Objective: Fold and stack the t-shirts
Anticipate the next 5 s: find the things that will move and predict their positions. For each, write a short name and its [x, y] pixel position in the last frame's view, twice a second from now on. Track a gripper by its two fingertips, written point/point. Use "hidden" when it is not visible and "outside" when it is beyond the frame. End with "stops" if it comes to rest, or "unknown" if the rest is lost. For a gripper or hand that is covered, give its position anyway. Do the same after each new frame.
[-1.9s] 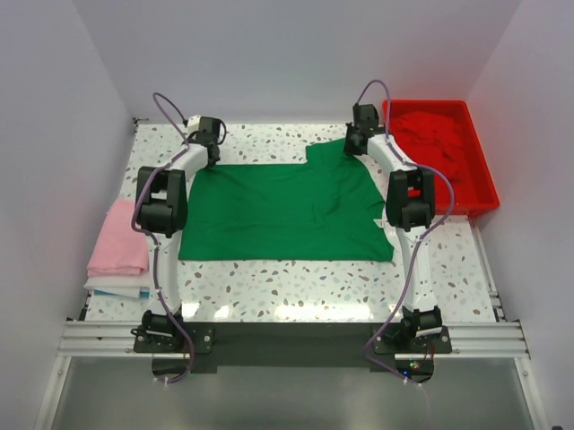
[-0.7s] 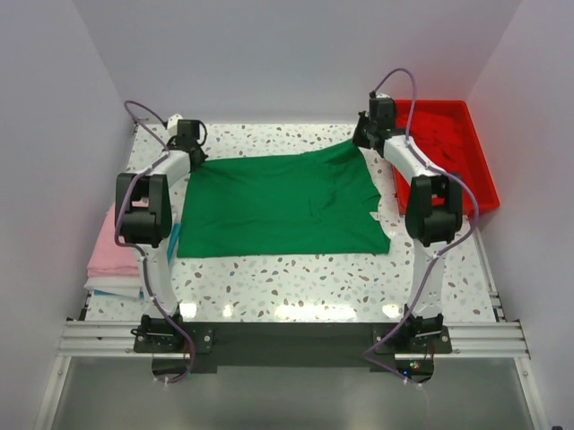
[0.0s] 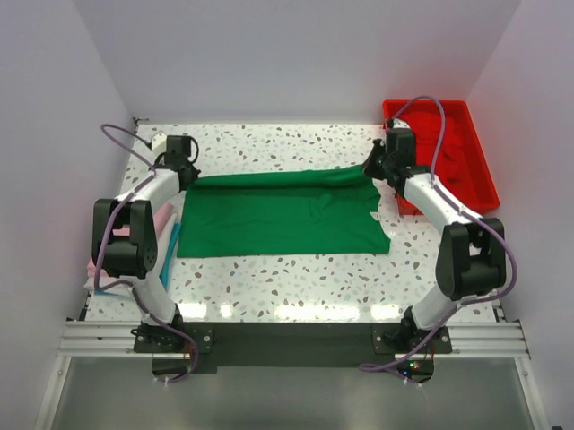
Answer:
robot's left gripper: [188, 178]/[188, 178] [180, 217]/[192, 205] [192, 206]/[203, 196] [208, 204]/[218, 196] [208, 204]/[218, 197] [209, 204]/[219, 197] [209, 207]/[218, 200] [209, 209]/[219, 202] [212, 204]/[224, 197] [223, 214]/[235, 208] [233, 228]/[244, 223]
robot's right gripper: [363, 167]/[363, 167] [353, 205]/[366, 208] [349, 186]/[362, 189] [323, 187]/[337, 189] [326, 191]/[329, 191] [330, 192]/[330, 192] [327, 207]/[327, 207] [320, 229]/[320, 229] [318, 227]/[331, 227] [337, 223]/[350, 225] [337, 195]/[350, 198]

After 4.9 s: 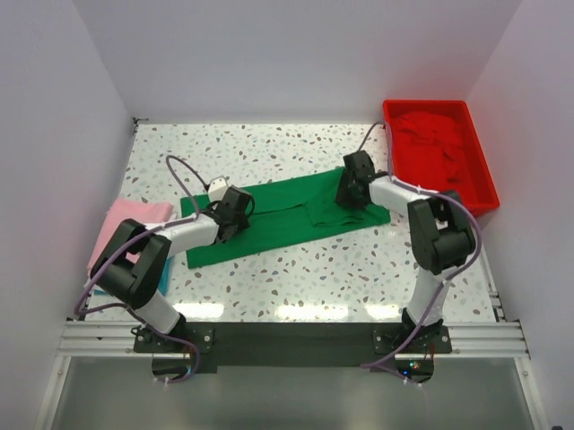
green t-shirt: [282, 217] [284, 214] [285, 213] [295, 214] [308, 214] stops
robot's left gripper: [231, 227]/[241, 222] [266, 236]/[283, 230] [255, 215]/[266, 215] [249, 236]/[256, 236] [282, 249]/[290, 249] [281, 240]/[296, 240] [240, 267]/[255, 264] [243, 270]/[256, 268] [252, 271]/[262, 270] [255, 274]/[261, 273] [258, 282]/[260, 282]
robot's right gripper: [339, 202]/[351, 205] [322, 160]/[345, 161] [330, 160]/[346, 162] [333, 175]/[340, 176] [323, 160]/[342, 161] [325, 155]/[350, 156] [325, 240]/[345, 239] [337, 267]/[356, 270] [342, 284]/[357, 287] [329, 300]/[345, 302] [322, 299]/[335, 302]

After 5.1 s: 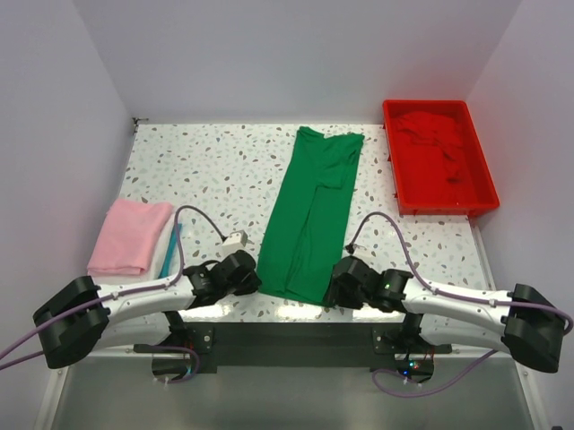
green t-shirt: [311, 217] [310, 222] [310, 225] [312, 204] [313, 199] [314, 197] [314, 197] [314, 197] [311, 198] [303, 208] [294, 226]
robot's left gripper: [258, 283]/[260, 283] [259, 291]/[261, 291] [265, 284]/[267, 284] [274, 221]/[275, 221] [284, 202]/[286, 202] [286, 195]/[287, 195] [269, 186]/[284, 183] [287, 197]/[291, 196] [281, 195]/[285, 194] [269, 221]/[273, 220] [260, 229]/[265, 227]
robot's right gripper: [324, 299]/[336, 302] [334, 306]/[334, 306] [337, 300]/[337, 300] [340, 233]/[340, 233] [342, 215]/[342, 215] [349, 208]/[350, 208] [344, 194]/[358, 199] [326, 204]/[337, 206] [323, 203]/[334, 205] [316, 216]/[328, 216] [311, 224]/[325, 223]

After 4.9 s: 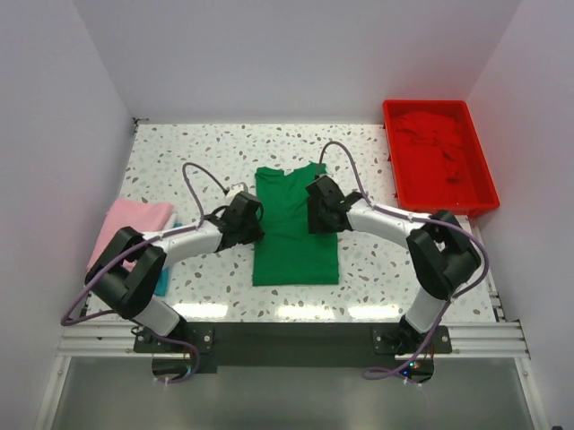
robot's left gripper: [258, 235]/[262, 233] [268, 222]/[271, 221] [264, 221]/[268, 220] [257, 205]/[270, 202] [239, 260]/[252, 257] [241, 276]/[254, 274] stops
robot's right gripper: [312, 229]/[326, 228] [312, 221]/[322, 220] [327, 221]/[335, 222] [333, 216]/[348, 218] [324, 274]/[337, 275] stops

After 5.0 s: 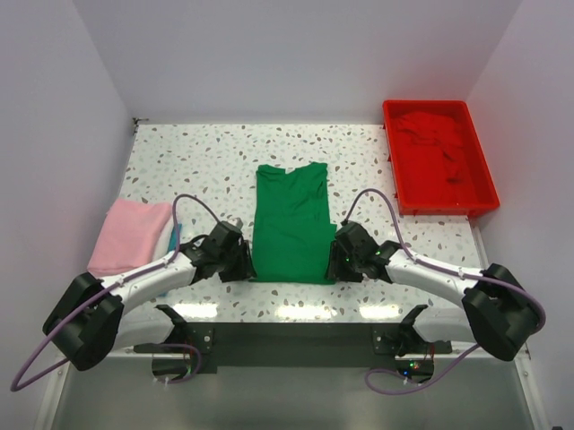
green t-shirt: [292, 225] [292, 225] [296, 238] [297, 226] [296, 206] [295, 197] [296, 198] [302, 197] [246, 183] [184, 175] [159, 174]
robot's left gripper: [244, 278]/[256, 276] [253, 278]/[260, 277] [256, 292]/[256, 292] [260, 250]/[260, 250] [259, 174]/[265, 172] [241, 176]/[260, 168] [247, 207]/[268, 201] [274, 203]/[285, 201] [248, 189]/[248, 189] [167, 160]/[167, 159] [140, 159]/[140, 159]
robot's right gripper: [326, 276]/[338, 278] [325, 277]/[331, 278] [335, 293]/[335, 293] [339, 257]/[339, 257] [322, 171]/[324, 172] [324, 180]/[341, 184] [324, 204]/[331, 205] [323, 201]/[337, 203] [319, 180]/[341, 184] [320, 185]/[342, 189] [319, 187]/[341, 191]

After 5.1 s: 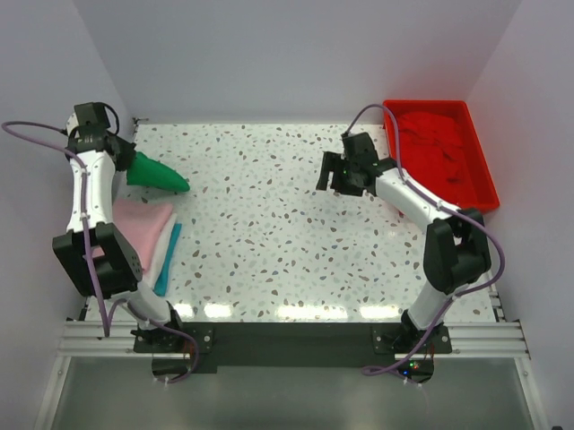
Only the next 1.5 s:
green t-shirt: [152, 174] [140, 183] [139, 216] [132, 228]
robot's left gripper: [132, 158]/[133, 158] [114, 169]/[114, 169] [97, 242]/[111, 207] [167, 200]/[192, 180]
robot's right gripper: [318, 188]/[340, 191] [316, 192]/[338, 195] [316, 215]/[339, 215] [323, 215]/[349, 216]

